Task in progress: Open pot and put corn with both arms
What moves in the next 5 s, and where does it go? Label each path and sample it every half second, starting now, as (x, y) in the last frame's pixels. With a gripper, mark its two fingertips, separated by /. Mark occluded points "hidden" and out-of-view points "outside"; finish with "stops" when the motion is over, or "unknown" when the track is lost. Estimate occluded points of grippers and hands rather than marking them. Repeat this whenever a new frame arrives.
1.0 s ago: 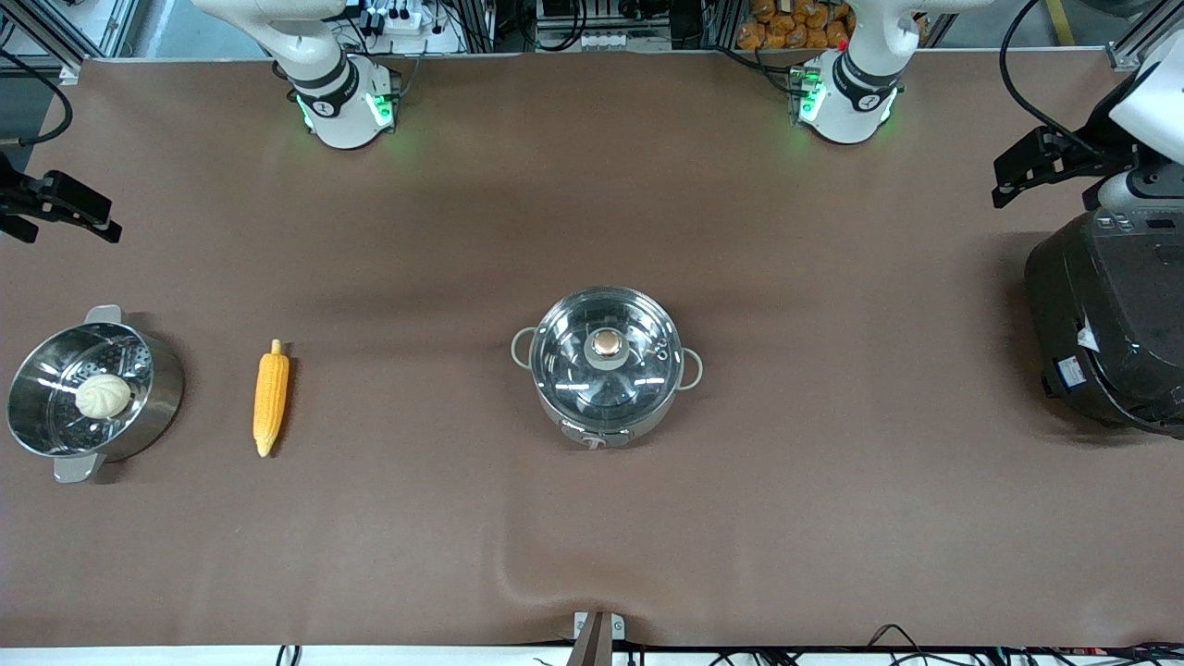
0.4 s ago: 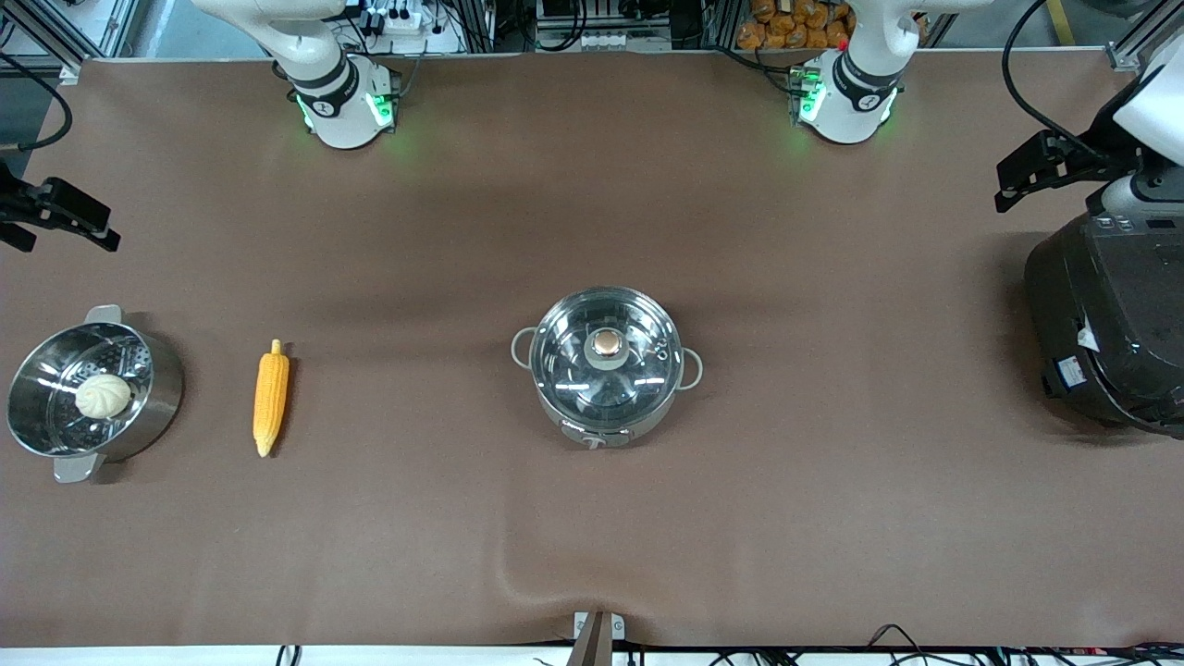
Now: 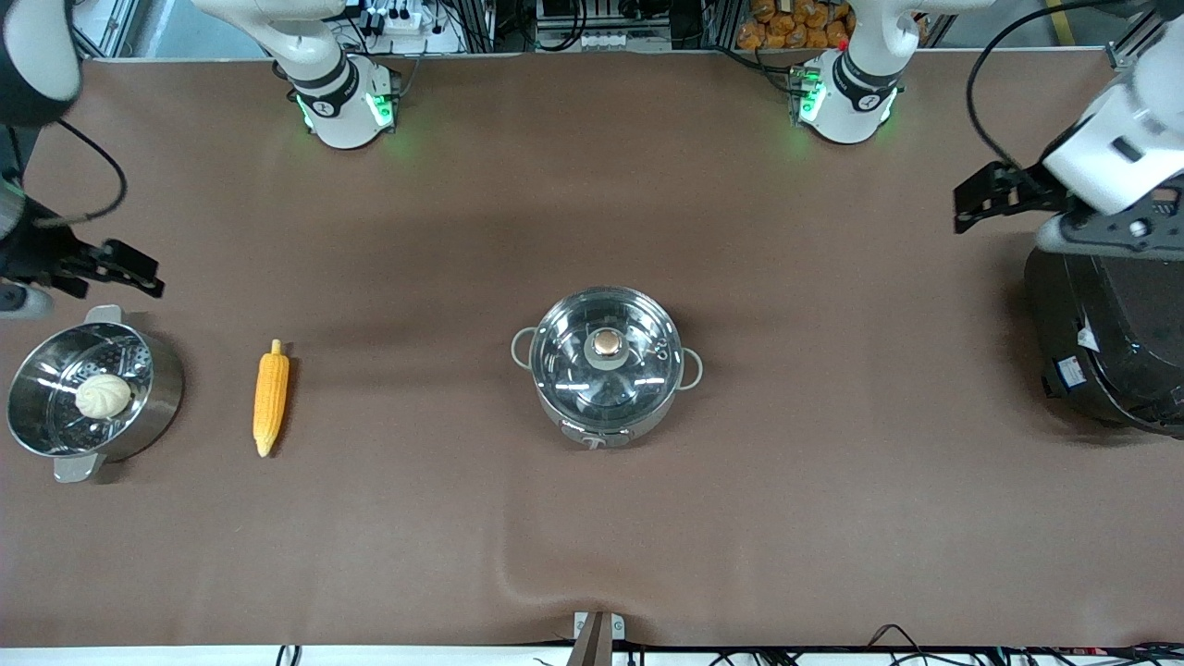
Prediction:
yellow corn cob: (270, 398) (270, 398) (270, 398) (270, 398) (270, 398) (268, 401) (302, 381) (393, 362) (470, 360) (547, 358) (595, 356)
glass pot lid with knob: (607, 353) (607, 353) (607, 353) (607, 353) (607, 353) (609, 354) (690, 375) (786, 400) (803, 412) (820, 424) (831, 431)
robot's left gripper: (961, 227)/(1042, 233) (773, 301)/(843, 308) (612, 332)/(673, 339) (584, 339)/(640, 348) (583, 342)/(627, 346) (589, 343)/(619, 346) (628, 340)/(661, 339) (813, 405)/(845, 394) (853, 416)/(882, 406) (831, 414)/(857, 406) (826, 432)/(863, 420)
robot's right gripper: (86, 290)/(156, 289) (169, 324)/(227, 322) (223, 349)/(273, 347) (237, 379)/(286, 376) (249, 400)/(292, 397) (257, 402)/(277, 401) (255, 379)/(275, 377) (411, 352)/(433, 350) (559, 338)/(579, 339) (573, 352)/(604, 354) (468, 348)/(527, 355)

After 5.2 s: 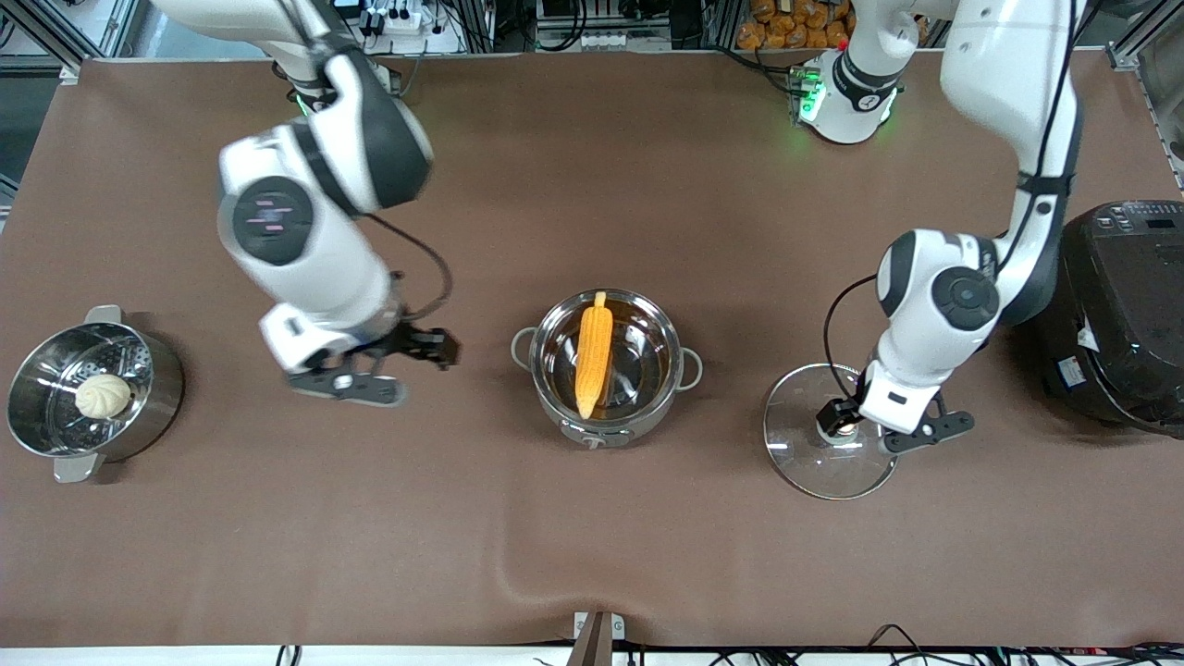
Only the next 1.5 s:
robot's left gripper: (831, 432)/(881, 417) (897, 359)/(961, 349) (971, 261)/(1051, 261) (982, 205)/(1068, 212)
robot's right gripper: (382, 353)/(444, 363) (165, 369)/(233, 370) (5, 311)/(88, 309) (8, 303)/(87, 301)

